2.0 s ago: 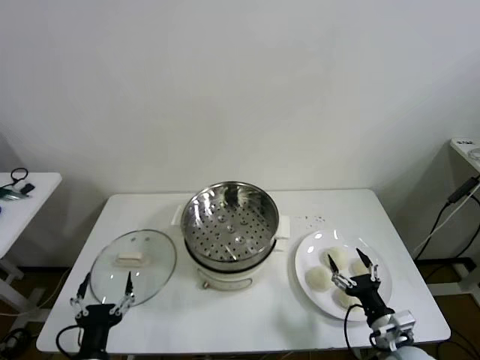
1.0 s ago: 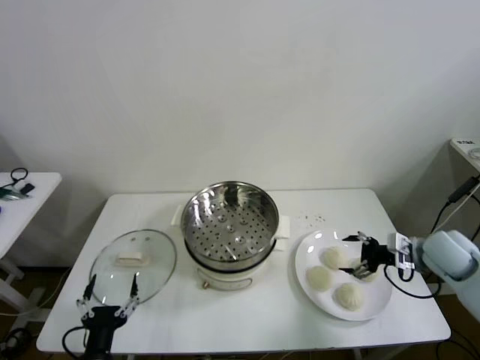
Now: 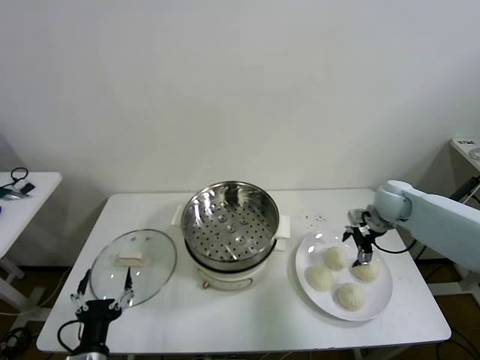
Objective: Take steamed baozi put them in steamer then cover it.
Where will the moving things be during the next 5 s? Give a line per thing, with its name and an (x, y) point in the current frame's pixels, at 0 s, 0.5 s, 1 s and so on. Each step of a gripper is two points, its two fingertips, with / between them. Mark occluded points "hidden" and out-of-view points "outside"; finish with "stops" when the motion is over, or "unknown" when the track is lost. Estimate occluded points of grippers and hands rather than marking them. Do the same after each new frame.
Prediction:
white baozi: (335, 258) (335, 258) (335, 258) (331, 243) (324, 218) (304, 208) (275, 206) (245, 205) (233, 205) stops
robot's right gripper: (344, 242)/(353, 267) (335, 245)/(344, 270) (334, 249)/(343, 272) (334, 245)/(343, 265) (320, 211)/(335, 229) (281, 184)/(303, 197) (240, 192)/(265, 195) (224, 202)/(248, 203) (224, 208)/(248, 207) (225, 201)/(251, 201) (249, 179)/(276, 189)

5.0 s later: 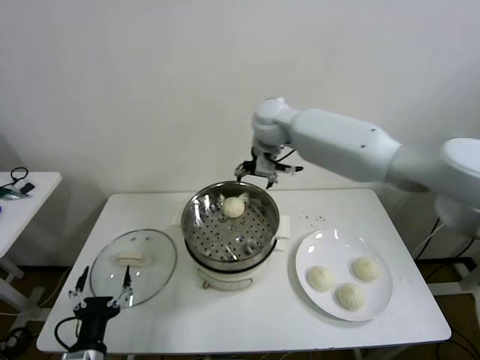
white baozi: (319, 278) (319, 278) (319, 278) (319, 278) (319, 277) (319, 276) (310, 260) (286, 222) (262, 184) (221, 202) (211, 223)
robot's left gripper: (87, 266)/(126, 265) (90, 268)/(129, 266) (87, 274)/(127, 272) (86, 277)/(126, 275) (87, 278)/(127, 276) (86, 279)/(126, 277) (86, 280)/(126, 278) (92, 280)/(132, 278) stops
robot's right gripper: (249, 179)/(276, 189) (304, 192)/(318, 218) (327, 245)/(337, 273) (326, 263)/(335, 290) (321, 267)/(329, 294) (320, 269)/(326, 291) (324, 247)/(329, 268) (307, 194)/(312, 214) (256, 177)/(260, 197) (219, 198)/(224, 218) (213, 216)/(218, 235)

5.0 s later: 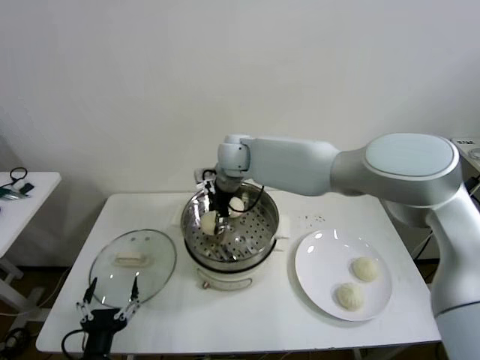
white baozi: (349, 296) (349, 296) (349, 296) (349, 296) (349, 296) (349, 296) (349, 296) (349, 292) (336, 268) (304, 221) (279, 212)
robot's left gripper: (95, 277)/(134, 276) (94, 277)/(133, 276) (90, 276)/(130, 274) (88, 276)/(128, 274) (88, 278)/(128, 276) (87, 281)/(127, 279) (88, 282)/(127, 280) (88, 283)/(127, 281) (88, 283)/(127, 281) (89, 284)/(128, 282) (87, 289)/(126, 287)
robot's right gripper: (213, 216)/(218, 235) (213, 216)/(219, 240) (234, 203)/(244, 228) (288, 210)/(299, 238) (330, 246)/(341, 275) (346, 275)/(359, 305) (347, 283)/(360, 312) (348, 285)/(359, 310) (336, 256)/(352, 277) (298, 205)/(321, 219) (250, 207)/(276, 213)

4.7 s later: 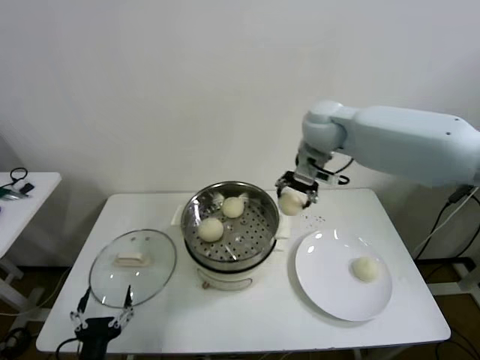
white baozi: (291, 202) (270, 218) (250, 234) (233, 246) stops
white baozi: (365, 268) (365, 268) (365, 268) (365, 268) (365, 268) (365, 268) (365, 268) (365, 268) (365, 268) (363, 263) (350, 242)
robot's left gripper: (89, 287)/(128, 285) (88, 288)/(127, 287) (89, 287)/(128, 286) (89, 287)/(128, 287) (90, 285)/(129, 284) (98, 280)/(136, 281) (96, 280)/(135, 281) (97, 284)/(135, 283) stops
robot's right gripper: (276, 199)/(301, 209) (238, 218)/(264, 220) (226, 244)/(253, 242) (222, 246)/(252, 244) (231, 212)/(260, 216) (280, 183)/(299, 204) (335, 214)/(347, 240) (358, 245)/(369, 270) (363, 256)/(374, 282) (365, 260)/(374, 282) (351, 234)/(358, 255)

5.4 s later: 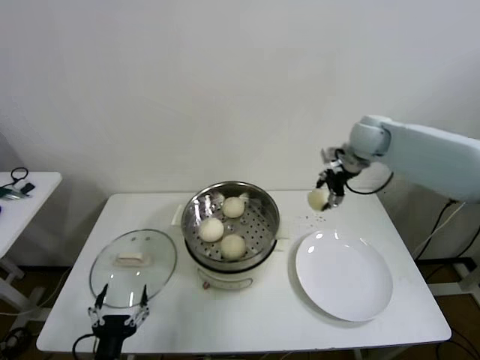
white baozi: (319, 200) (270, 191) (251, 210) (252, 221) stops
robot's left gripper: (106, 284)/(143, 284) (115, 280)/(152, 282) (112, 280)/(149, 281) (114, 280)/(150, 281) (114, 280)/(149, 280) (112, 278)/(148, 279) (103, 277)/(140, 277) (95, 272)/(133, 272) (99, 258)/(132, 269) (121, 247)/(134, 265) (130, 242)/(134, 260)
robot's right gripper: (318, 190)/(324, 211) (272, 183)/(277, 204) (255, 202)/(259, 223) (255, 212)/(260, 233) (253, 206)/(259, 230) (250, 184)/(256, 209) (250, 160)/(246, 188) (281, 153)/(263, 176) (315, 170)/(291, 184) (351, 202)/(325, 209) (363, 220)/(336, 225)

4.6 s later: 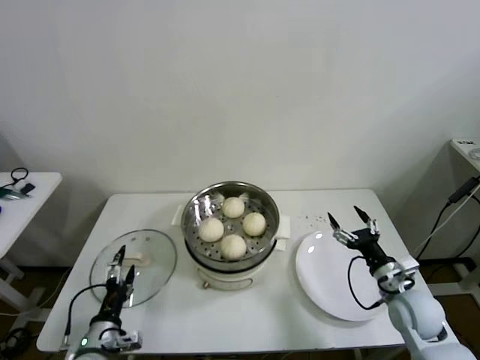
glass lid with white handle: (133, 268) (133, 268) (133, 268) (132, 269) (124, 267) (107, 262) (113, 244) (136, 216) (185, 210) (222, 212) (227, 217)
robot's left gripper: (123, 246)/(134, 265) (130, 241)/(133, 259) (133, 233)/(136, 251) (132, 234)/(135, 247) (131, 241)/(132, 243) (116, 235)/(117, 237) (91, 217)/(92, 219) (130, 186)/(131, 188) (184, 176)/(184, 178) (218, 180)/(219, 182) (229, 186)/(229, 188)
robot's right gripper: (355, 208)/(328, 214) (364, 221)/(337, 226) (364, 228)/(338, 234) (360, 233)/(334, 240) (359, 231)/(333, 238) (361, 228)/(334, 236) (356, 225)/(331, 234) (353, 221)/(328, 230) (357, 223)/(332, 231) (360, 225)/(335, 234) (360, 226)/(336, 234)

